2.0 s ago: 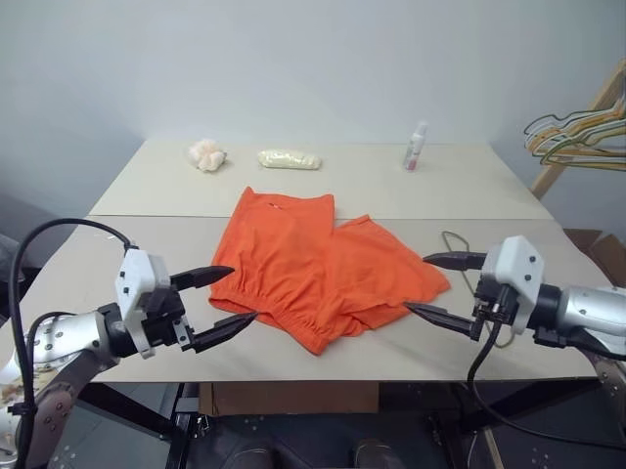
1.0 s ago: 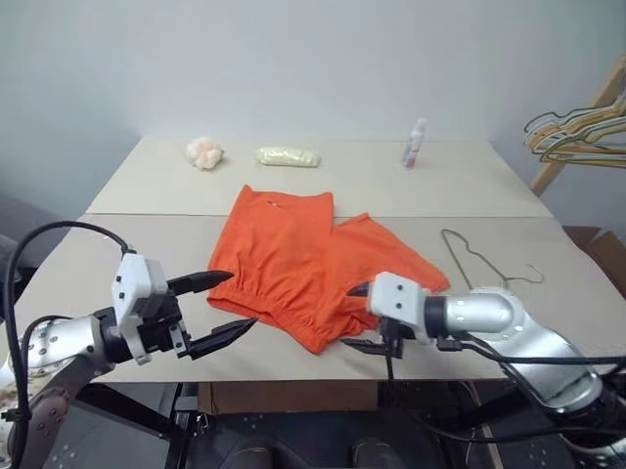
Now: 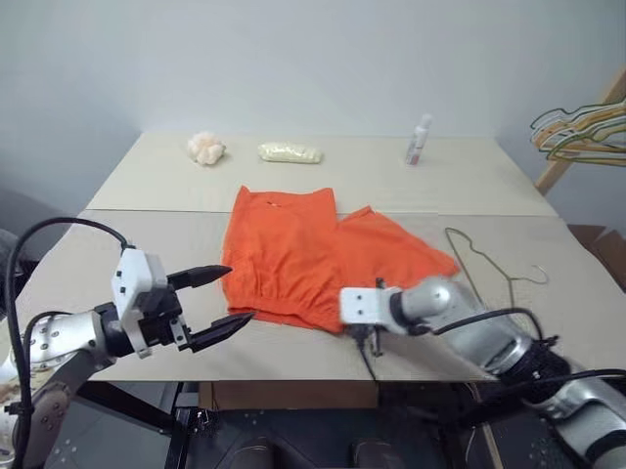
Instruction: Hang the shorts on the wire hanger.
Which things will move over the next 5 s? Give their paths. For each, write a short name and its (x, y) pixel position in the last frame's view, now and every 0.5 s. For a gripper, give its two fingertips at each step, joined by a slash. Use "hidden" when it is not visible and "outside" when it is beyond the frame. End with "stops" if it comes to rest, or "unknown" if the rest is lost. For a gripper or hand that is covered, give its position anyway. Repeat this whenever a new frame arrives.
orange shorts: (321, 261) (326, 251) (332, 245) (332, 245) (327, 245) (331, 246) (340, 248) (349, 250) (353, 251) (354, 251) (354, 257)
olive green wire hanger: (492, 280) (485, 276) (484, 274) (484, 274) (478, 272) (476, 272) (476, 272) (476, 272) (480, 273) stops
left gripper: (233, 269)/(255, 313) (238, 269)/(261, 313) (242, 270)/(265, 313) (244, 269)/(266, 313) (245, 269)/(267, 313) (246, 269)/(267, 314) (247, 269)/(268, 314) (247, 269)/(268, 314) (249, 269)/(269, 314) (249, 270)/(268, 315) (246, 277)/(260, 322)
right gripper: (349, 325)/(347, 331) (387, 283)/(388, 295) (393, 258)/(396, 298) (328, 286)/(313, 317) (301, 301)/(293, 313) (317, 300)/(316, 313) (351, 293)/(354, 320) (384, 286)/(392, 326) (392, 288)/(395, 323) (387, 299)/(388, 312) (393, 310)/(394, 315)

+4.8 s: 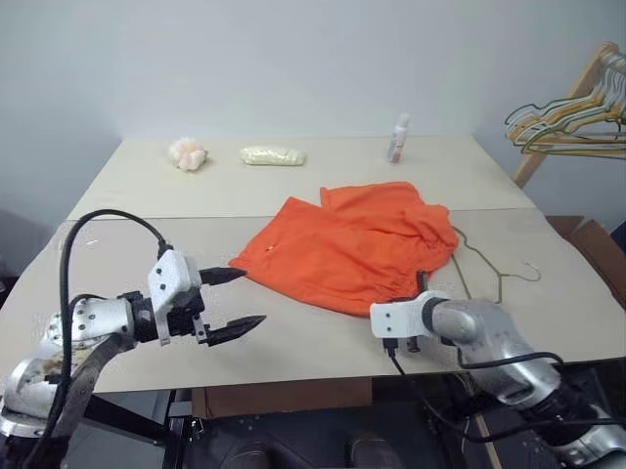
orange shorts: (355, 251) (353, 267) (350, 268) (329, 278) (296, 294) (286, 270) (292, 172) (294, 97) (281, 218) (275, 280) (273, 297)
olive green wire hanger: (484, 275) (478, 273) (470, 272) (464, 270) (459, 268) (467, 272) (469, 271) (456, 264) (452, 265) (457, 267) (463, 270)
left gripper: (247, 272)/(266, 317) (245, 285)/(251, 330) (247, 291)/(249, 311) (226, 320)/(226, 328) (187, 363)/(187, 369) (194, 291)/(194, 296) (192, 120)/(192, 123) (160, 42)/(160, 43) (178, 254)/(179, 259) (198, 364)/(200, 371) (200, 390)/(201, 397)
right gripper: (388, 303)/(388, 309) (400, 321)/(402, 325) (401, 320)/(403, 325) (392, 316)/(395, 321) (376, 311)/(380, 317) (374, 239)/(376, 244) (378, 118)/(379, 123) (394, 67)/(394, 73) (363, 208)/(366, 213) (360, 280)/(364, 285) (368, 310)/(372, 316)

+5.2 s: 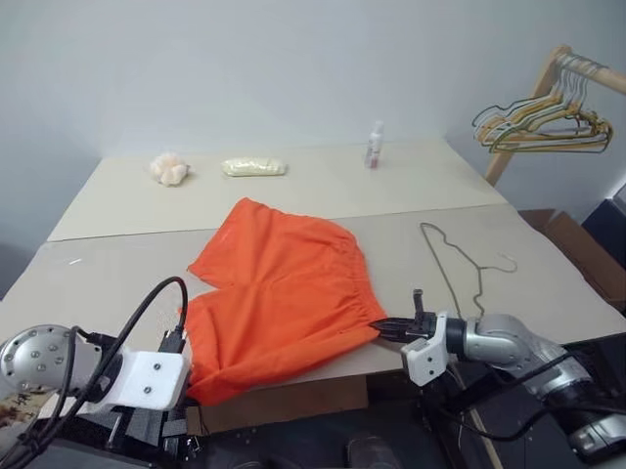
orange shorts: (272, 302) (278, 307) (284, 312) (284, 312) (280, 312) (280, 312) (278, 313) (273, 315) (267, 318) (262, 320) (261, 320)
olive green wire hanger: (464, 271) (475, 275) (486, 279) (486, 279) (482, 278) (480, 278) (481, 271) (422, 216) (346, 227) (337, 222) (338, 224)
left gripper: (195, 397)/(196, 403) (201, 352)/(199, 383) (216, 290)/(209, 354) (272, 252)/(284, 304) (273, 254)/(286, 304) (273, 261)/(284, 313) (269, 259)/(280, 311) (267, 238)/(281, 285) (273, 223)/(286, 260) (282, 254)/(286, 282) (280, 261)/(282, 269)
right gripper: (369, 323)/(373, 329) (390, 316)/(390, 340) (416, 306)/(411, 353) (486, 296)/(465, 313) (498, 306)/(489, 313) (499, 307)/(495, 311) (490, 307)/(487, 311) (461, 256)/(459, 262) (416, 216)/(416, 222) (410, 205)/(410, 211) (411, 203)/(407, 215)

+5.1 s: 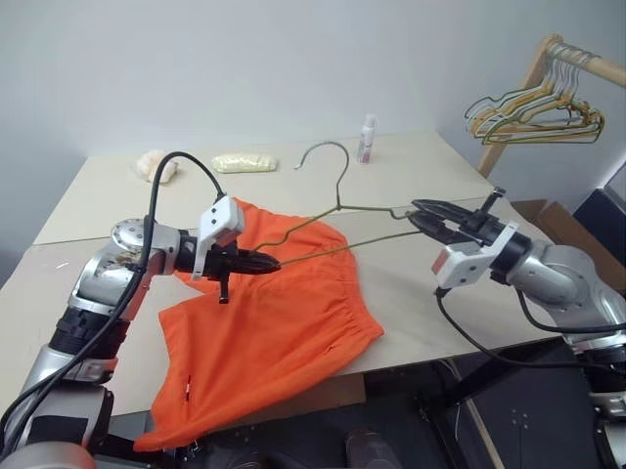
orange shorts: (261, 320) (258, 321) (263, 319) (265, 318) (266, 317) (273, 315) (277, 314) (279, 314) (278, 316) (276, 315) (271, 312)
olive green wire hanger: (338, 225) (335, 230) (338, 241) (337, 242) (356, 248) (435, 277) (446, 309) (437, 312) (415, 308) (398, 296) (386, 288)
left gripper: (280, 262)/(281, 267) (273, 261)/(274, 266) (272, 263)/(273, 268) (271, 261)/(272, 268) (271, 244)/(275, 264) (269, 220)/(283, 260) (284, 244)/(293, 287) (280, 248)/(289, 292) (278, 251)/(287, 295) stops
right gripper: (411, 202)/(407, 216) (419, 208)/(405, 259) (401, 235)/(394, 270) (387, 251)/(383, 264) (400, 281)/(398, 286) (455, 337)/(453, 341) (461, 374)/(460, 379) (455, 376)/(454, 381) (433, 366)/(432, 370) (412, 347)/(411, 351) (401, 337)/(400, 341)

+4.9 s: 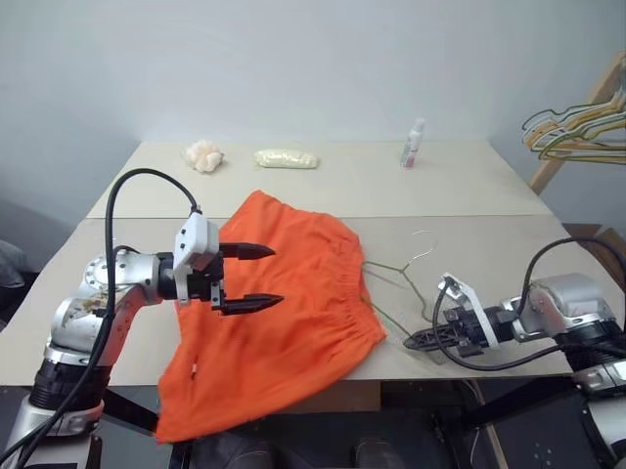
orange shorts: (270, 313) (273, 310) (280, 304) (271, 296) (263, 305) (254, 314) (252, 318) (252, 318) (253, 318) (254, 320) (281, 322)
olive green wire hanger: (387, 291) (379, 274) (387, 242) (323, 210) (303, 234) (299, 240) (297, 237) (296, 222) (295, 216) (295, 220) (275, 239)
left gripper: (276, 253)/(285, 298) (272, 255)/(281, 300) (273, 251)/(281, 298) (249, 200)/(254, 250) (246, 200)/(237, 247) (248, 240)/(248, 255) (250, 250)/(253, 254) (250, 250)/(253, 254) (251, 249)/(254, 252) (251, 254)/(254, 258) (235, 271)/(237, 275)
right gripper: (404, 341)/(403, 345) (388, 321)/(387, 325) (401, 295)/(400, 299) (361, 260)/(359, 265) (353, 271)/(352, 276) (354, 273)/(352, 278) (367, 265)/(362, 275) (440, 254)/(419, 280) (373, 283)/(349, 302) (342, 298)/(339, 302) (378, 283)/(376, 287)

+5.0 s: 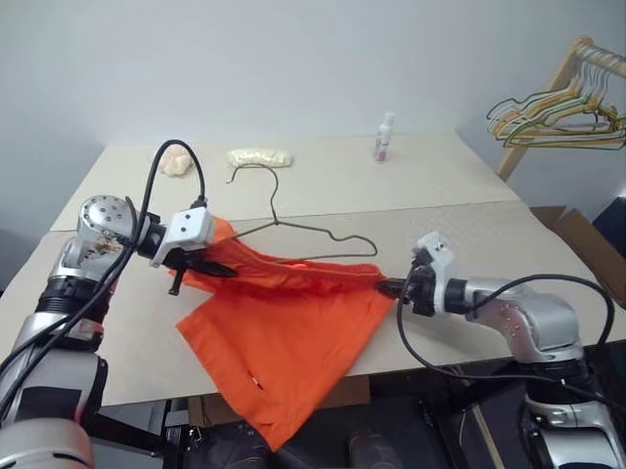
orange shorts: (281, 322) (291, 323) (294, 321) (298, 317) (302, 319) (300, 319) (300, 319) (303, 319) (305, 318) (308, 317) (311, 317)
olive green wire hanger: (275, 239) (268, 255) (272, 262) (281, 276) (292, 273) (292, 272) (298, 269) (303, 265) (311, 265) (319, 265) (328, 264)
left gripper: (235, 271)/(237, 275) (230, 285)/(232, 289) (227, 285)/(229, 289) (229, 295)/(230, 299) (244, 291)/(246, 295) (244, 289)/(246, 293) (249, 285)/(251, 289) (246, 266)/(255, 286) (241, 254)/(246, 280) (230, 260)/(233, 276) (218, 266)/(219, 272)
right gripper: (378, 283)/(376, 287) (385, 280)/(383, 284) (389, 278)/(387, 282) (381, 267)/(379, 271) (386, 269)/(375, 281) (354, 224)/(337, 253) (304, 249)/(295, 267) (302, 254)/(299, 259) (311, 254)/(308, 259) (320, 254)/(317, 259) (330, 253)/(327, 258)

